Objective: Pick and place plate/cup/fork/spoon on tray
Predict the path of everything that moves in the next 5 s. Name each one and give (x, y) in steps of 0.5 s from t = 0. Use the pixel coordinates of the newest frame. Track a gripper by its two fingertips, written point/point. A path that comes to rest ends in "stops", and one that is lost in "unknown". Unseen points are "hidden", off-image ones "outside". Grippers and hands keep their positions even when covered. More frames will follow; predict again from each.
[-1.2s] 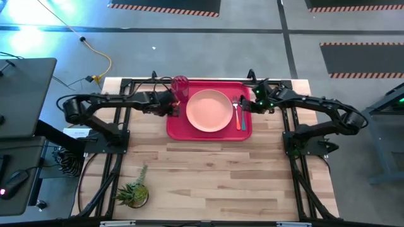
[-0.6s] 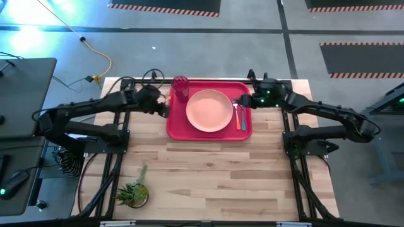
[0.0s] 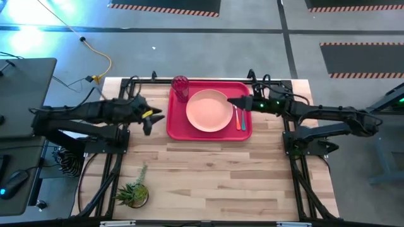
robot's left gripper: (162, 111)/(165, 116) (158, 126)/(158, 131) (158, 132)/(157, 137) stops
robot's right gripper: (228, 100)/(228, 100) (229, 102)/(228, 102) (242, 101)/(238, 99) (287, 106)/(283, 101) (282, 105)/(281, 101) (260, 117)/(260, 114) (254, 120)/(254, 117) stops

